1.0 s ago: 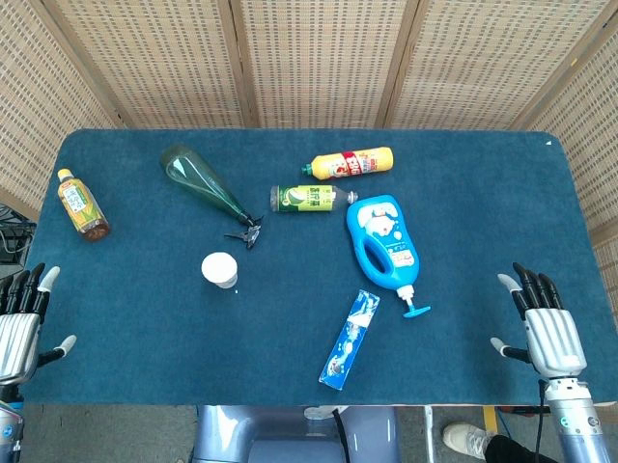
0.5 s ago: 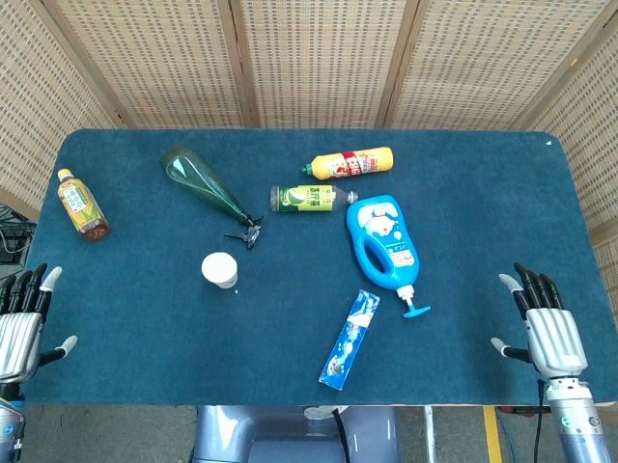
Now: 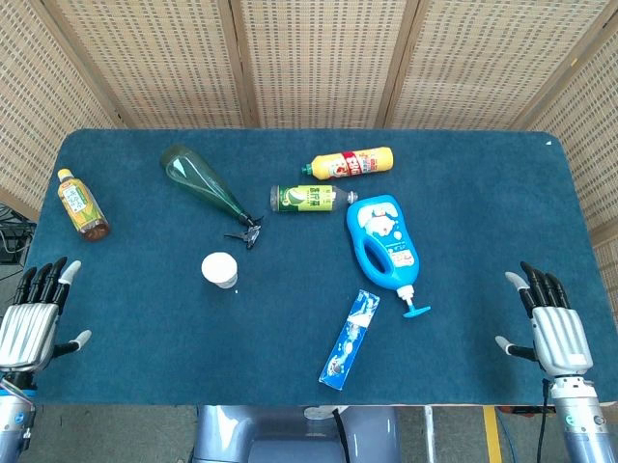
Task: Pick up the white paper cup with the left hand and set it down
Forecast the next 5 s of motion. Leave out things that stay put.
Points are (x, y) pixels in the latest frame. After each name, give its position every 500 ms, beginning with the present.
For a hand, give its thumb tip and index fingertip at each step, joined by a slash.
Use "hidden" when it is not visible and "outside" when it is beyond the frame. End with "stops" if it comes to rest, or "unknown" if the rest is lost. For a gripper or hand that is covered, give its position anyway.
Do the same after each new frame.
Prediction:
white paper cup: (220, 269) (220, 269) (220, 269) (220, 269) (222, 270) (227, 273) (216, 281) (201, 282) (200, 284) (202, 289) (205, 293)
left robot hand: (89, 332)/(78, 262) (148, 298)/(153, 228) (192, 293)/(206, 235) (215, 292)/(229, 242) (220, 289)/(231, 247) (225, 287)/(232, 255) (214, 293)/(218, 267) (198, 296)/(201, 258) (201, 295)/(203, 242) (210, 303)/(215, 264) (214, 309)/(220, 276)
right robot hand: (497, 338)/(507, 273) (499, 336)/(511, 271) (503, 335)/(516, 270) (506, 334)/(522, 268) (508, 333)/(524, 268) (506, 335)/(522, 269) (503, 337)/(517, 271) stops

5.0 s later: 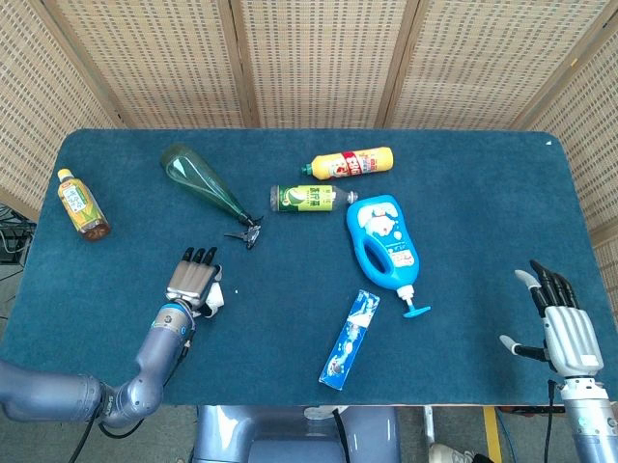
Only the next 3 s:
white paper cup: (205, 293) (207, 292) (221, 273) (223, 267) (222, 276) (216, 277) (209, 276)
left robot hand: (214, 309)/(220, 276) (215, 307)/(222, 278) (229, 285)/(232, 256) (232, 278)/(233, 247) (229, 286)/(228, 255) (214, 290)/(210, 253) (196, 288)/(182, 231)

